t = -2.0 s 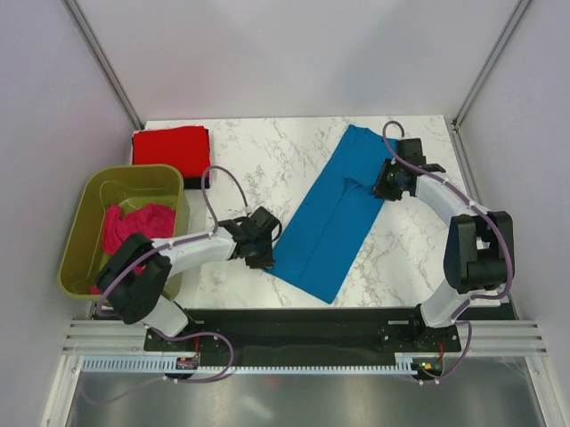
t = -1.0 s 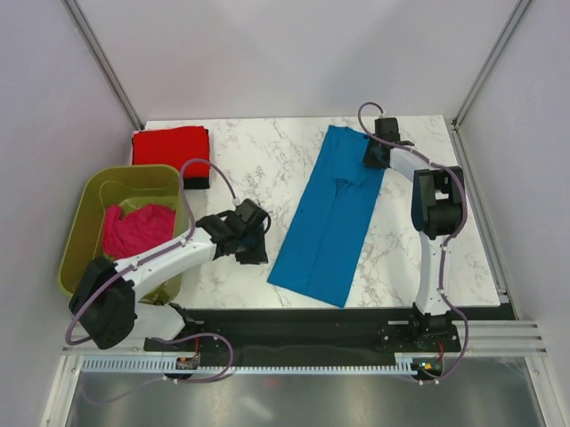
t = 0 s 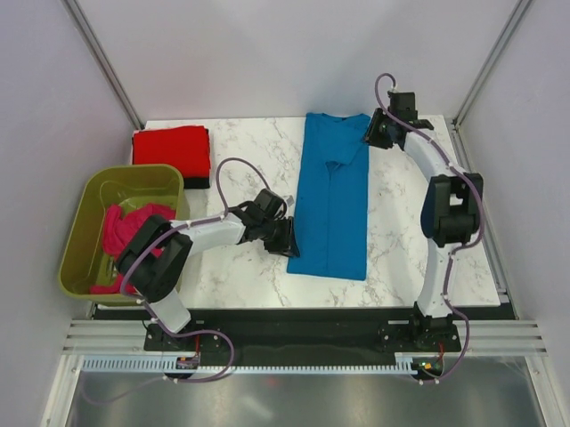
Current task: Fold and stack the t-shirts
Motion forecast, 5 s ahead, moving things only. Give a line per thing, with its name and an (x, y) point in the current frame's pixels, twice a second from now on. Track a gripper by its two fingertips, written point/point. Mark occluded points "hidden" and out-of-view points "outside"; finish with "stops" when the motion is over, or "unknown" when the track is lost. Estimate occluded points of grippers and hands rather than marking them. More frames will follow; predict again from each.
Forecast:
blue t-shirt: (331, 197) (330, 202) (325, 214) (325, 215) (326, 215) (326, 215) (326, 214) (327, 203) (327, 191) (326, 184) (327, 180)
robot's left gripper: (294, 255)/(298, 255) (293, 268)/(296, 267) (276, 284)/(284, 283) (273, 291)/(283, 290) (277, 293)/(285, 292) (280, 294)/(283, 294) (288, 293)/(288, 293) (295, 261)/(295, 261) (301, 217)/(301, 217) (294, 190)/(294, 190) (300, 177)/(300, 177)
robot's right gripper: (361, 141)/(368, 144) (350, 240)/(359, 242) (355, 288)/(364, 291) (352, 297)/(360, 300) (359, 299)/(359, 299) (359, 298)/(359, 298) (363, 291)/(363, 291) (356, 259)/(356, 259) (356, 219)/(356, 219) (358, 189)/(358, 189) (357, 180)/(357, 180)

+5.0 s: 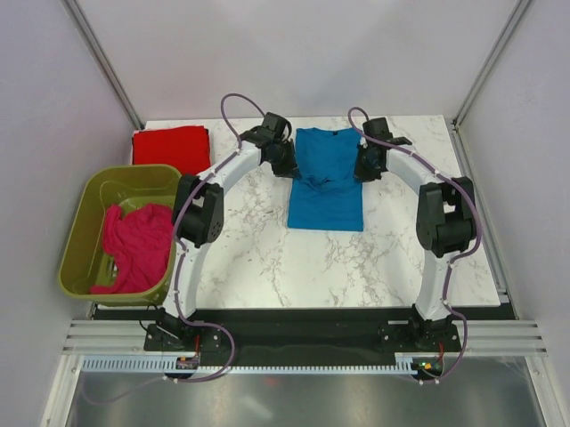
blue t-shirt: (327, 180) (327, 179) (327, 179) (328, 178) (328, 178) (328, 178) (328, 178) (328, 181) (326, 188) (325, 194) (325, 194)
robot's left gripper: (300, 177)/(300, 177) (297, 175)/(297, 175) (297, 173)/(298, 172) (295, 168)/(297, 167) (301, 171)/(303, 171) (288, 172)/(291, 171) (296, 207)/(301, 207) (294, 222)/(296, 222) (292, 235)/(295, 235) (301, 199)/(305, 199) (291, 178)/(294, 178)
robot's right gripper: (357, 180)/(357, 180) (362, 182)/(362, 182) (362, 174)/(363, 175) (360, 178)/(362, 178) (356, 183)/(358, 183) (358, 179)/(360, 179) (357, 189)/(361, 189) (361, 227)/(365, 228) (366, 237)/(366, 237) stops

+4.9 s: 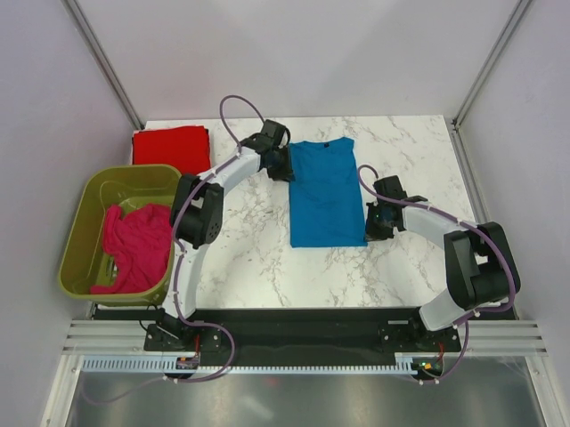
blue t-shirt: (325, 194) (325, 194) (326, 197) (326, 200) (321, 205) (321, 207) (321, 208) (320, 209) (320, 211) (320, 211) (324, 216)
robot's left gripper: (291, 181)/(294, 180) (279, 210)/(283, 209) (288, 238)/(293, 238) (293, 244)/(293, 244) (291, 253)/(291, 253) (286, 257)/(291, 256) (287, 262)/(292, 261) (280, 261)/(288, 259) (279, 267)/(288, 266) (285, 266)/(285, 266) (288, 261)/(288, 261)
robot's right gripper: (365, 239)/(365, 239) (364, 239)/(364, 239) (364, 245)/(364, 245) (364, 247)/(364, 247) (365, 248)/(365, 248) (364, 252)/(369, 253) (363, 254)/(367, 255) (361, 258)/(361, 258) (358, 262)/(358, 262) (359, 262)/(359, 262) (368, 263)/(368, 263)

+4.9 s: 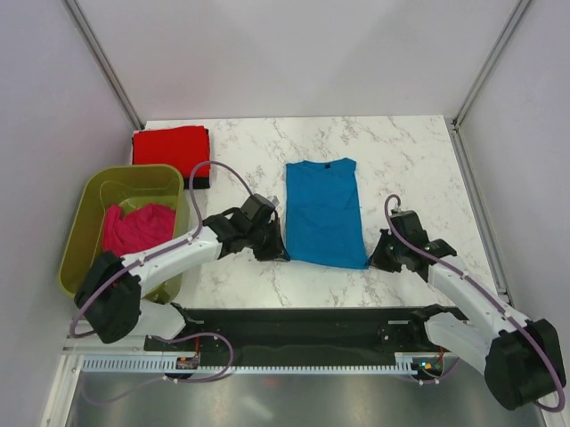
blue t-shirt: (324, 214) (323, 223) (322, 222) (319, 213) (316, 207) (316, 206) (317, 207) (317, 205) stops
robot's left gripper: (288, 258)/(288, 258) (290, 278)/(290, 278) (283, 223)/(283, 223) (280, 183)/(280, 183) (276, 180)/(277, 180) (278, 181)/(281, 180) (283, 182)/(286, 181) (278, 167)/(285, 166) (279, 191)/(286, 189) (278, 190)/(285, 188) (274, 207)/(284, 204)
robot's right gripper: (367, 264)/(367, 264) (376, 260)/(376, 260) (366, 216)/(366, 216) (353, 180)/(353, 180) (342, 172)/(344, 172) (345, 167)/(348, 168) (339, 180)/(341, 181) (338, 171)/(346, 173) (340, 178)/(350, 178) (345, 185)/(345, 185) (344, 188)/(344, 188)

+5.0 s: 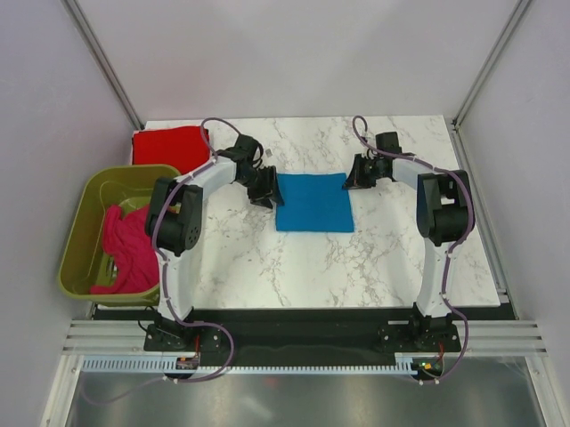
blue t-shirt: (313, 203) (313, 203) (313, 203) (305, 199) (289, 192) (252, 172) (208, 160) (200, 150) (195, 142) (188, 139) (178, 146)
robot's left gripper: (273, 207)/(283, 204) (272, 202)/(282, 200) (279, 199)/(286, 197) (282, 198)/(282, 198) (267, 176)/(267, 176) (238, 149)/(238, 149) (198, 132)/(198, 132) (188, 121)/(188, 121) (180, 106)/(180, 106) (173, 109)/(173, 109) (147, 127)/(147, 127)
robot's right gripper: (344, 188)/(344, 188) (345, 188)/(345, 188) (345, 188)/(345, 188) (345, 185)/(353, 188) (341, 174)/(361, 183) (330, 179)/(351, 185) (318, 182)/(338, 186) (314, 183)/(335, 186) stops

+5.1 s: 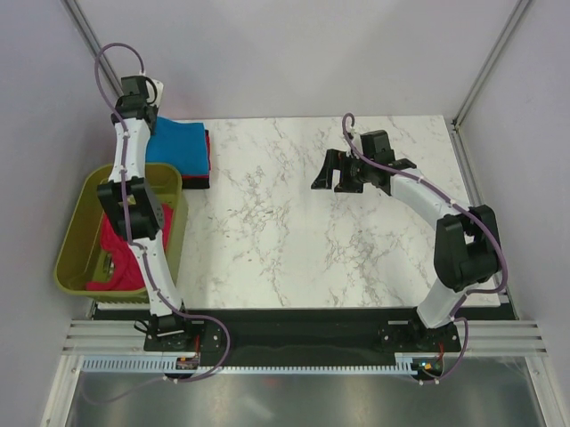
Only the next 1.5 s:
robot's left gripper: (141, 131)/(141, 131) (126, 125)/(144, 128) (189, 120)/(221, 122) (235, 189)/(258, 194)
robot's right gripper: (313, 187)/(334, 190) (313, 189)/(333, 192) (318, 177)/(340, 180) (341, 174)/(367, 178)

